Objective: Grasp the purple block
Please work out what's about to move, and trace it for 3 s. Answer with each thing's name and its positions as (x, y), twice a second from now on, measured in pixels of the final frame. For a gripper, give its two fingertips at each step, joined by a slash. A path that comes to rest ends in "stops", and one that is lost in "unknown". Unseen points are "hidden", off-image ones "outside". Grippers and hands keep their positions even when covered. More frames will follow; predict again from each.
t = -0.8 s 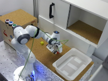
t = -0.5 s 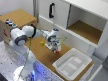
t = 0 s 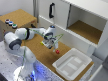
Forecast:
gripper: (54, 49)/(51, 46) (54, 48)/(50, 45) (52, 44)/(47, 41) (52, 44)/(47, 42) (51, 44)/(47, 43) (51, 45)/(47, 43) (51, 45)/(49, 44)

